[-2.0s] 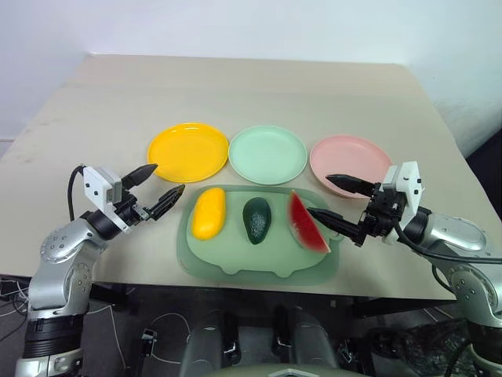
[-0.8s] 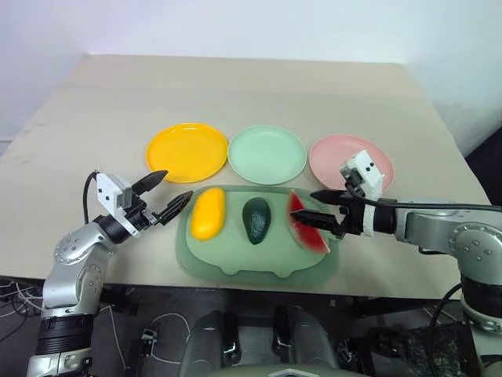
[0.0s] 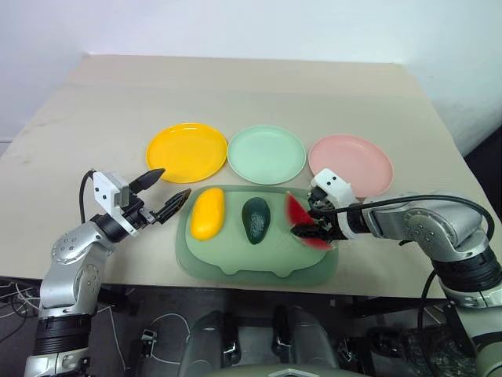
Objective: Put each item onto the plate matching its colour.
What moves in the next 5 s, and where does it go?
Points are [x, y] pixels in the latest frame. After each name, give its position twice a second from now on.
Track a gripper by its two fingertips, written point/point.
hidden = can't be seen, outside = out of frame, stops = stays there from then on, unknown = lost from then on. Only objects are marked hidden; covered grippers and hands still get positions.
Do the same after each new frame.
red watermelon slice: [307, 224] [309, 214] [342, 146] [348, 152] [347, 152] [345, 150] [346, 150] [347, 151] [349, 153] [348, 152] hidden
dark green avocado: [256, 219] [255, 220] [254, 220] [250, 220] [248, 220] [248, 220] [248, 220] [247, 220] [248, 221] [255, 206] [265, 158]
yellow mango: [209, 214] [207, 214] [206, 214] [201, 215] [199, 215] stops
left gripper: [166, 169]/[191, 189] [166, 170]/[191, 190] [163, 170]/[189, 190] [155, 173]/[183, 192] [152, 171]/[180, 191] [153, 169]/[181, 189] [161, 173]/[187, 195] [170, 177]/[192, 203] [170, 175]/[192, 201] [168, 178]/[190, 203] [166, 177]/[189, 202]
right gripper: [308, 212]/[290, 230] [304, 197]/[290, 217] [344, 137]/[329, 148] [346, 144]/[331, 156] [350, 140]/[328, 155] [327, 146]/[304, 159] [280, 178]/[259, 189] [258, 202]/[242, 210] [251, 207]/[235, 218] [254, 194]/[239, 205] [264, 146]/[252, 154]

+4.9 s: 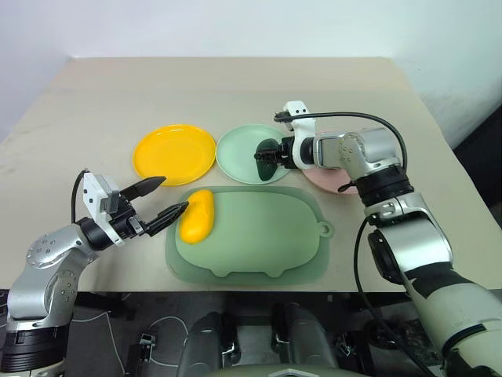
red watermelon slice: hidden [347, 153] [351, 153] [351, 153] [356, 154] stops
dark green avocado: [267, 159] [257, 155] [260, 157] [261, 156] [267, 156] stops
yellow mango: [197, 216] [197, 216] [200, 215] [200, 215] [205, 214] [206, 214] [211, 212] [222, 215] [195, 180] [185, 153] [188, 147]
left gripper: [166, 177]/[189, 203] [167, 177]/[191, 201] [162, 185]/[185, 209] [167, 185]/[192, 208] [177, 189]/[203, 210] [185, 193]/[210, 211] [204, 195]/[226, 211] [216, 201]/[239, 216] [185, 170]/[211, 183] [176, 143]/[201, 154] [181, 137]/[204, 147]
right gripper: [266, 148]/[254, 156] [256, 141]/[244, 147] [270, 123]/[249, 142] [289, 172]/[275, 200] [291, 187]/[279, 220] [289, 183]/[276, 217] [291, 180]/[276, 211] [294, 178]/[277, 208] [291, 178]/[275, 208] [287, 178]/[270, 208] [286, 177]/[268, 206]

